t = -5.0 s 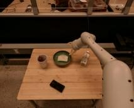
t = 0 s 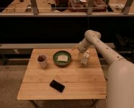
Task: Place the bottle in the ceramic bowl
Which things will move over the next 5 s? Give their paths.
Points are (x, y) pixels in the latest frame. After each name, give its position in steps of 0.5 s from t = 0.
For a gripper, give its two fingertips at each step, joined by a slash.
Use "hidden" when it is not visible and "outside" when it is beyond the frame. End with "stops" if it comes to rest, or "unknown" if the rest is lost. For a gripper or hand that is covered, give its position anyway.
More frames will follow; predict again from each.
robot's right gripper: (78, 58)/(72, 50) (77, 60)/(72, 51) (77, 60)/(71, 52) (76, 61)/(70, 52) (81, 60)/(73, 54) (90, 56)/(80, 52) (84, 61)/(75, 55) (89, 58)/(80, 56) (90, 57)/(80, 52) (91, 54)/(80, 48) (92, 59)/(81, 54)

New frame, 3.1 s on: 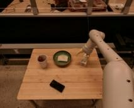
robot's right gripper: (85, 60)/(76, 56) (89, 58)/(79, 55) (91, 56)/(80, 51) (91, 54)/(80, 49) (91, 61)/(81, 56) (90, 64)/(81, 59) (88, 61)/(78, 57) (87, 62)/(78, 57) (87, 61)/(78, 57) (88, 61)/(79, 57) (88, 62)/(79, 58)

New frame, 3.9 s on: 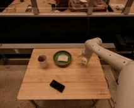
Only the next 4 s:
clear plastic bottle: (85, 59) (85, 59) (85, 59) (84, 59) (83, 57) (80, 50) (73, 49) (66, 50) (66, 50)
robot's right gripper: (87, 61)/(78, 57) (89, 61)/(79, 57) (88, 62)/(79, 58) (86, 63)/(79, 59) (83, 58)/(80, 57) (78, 52)/(76, 51) (72, 50)/(69, 49) (66, 51)/(62, 50) (69, 52)/(59, 50)

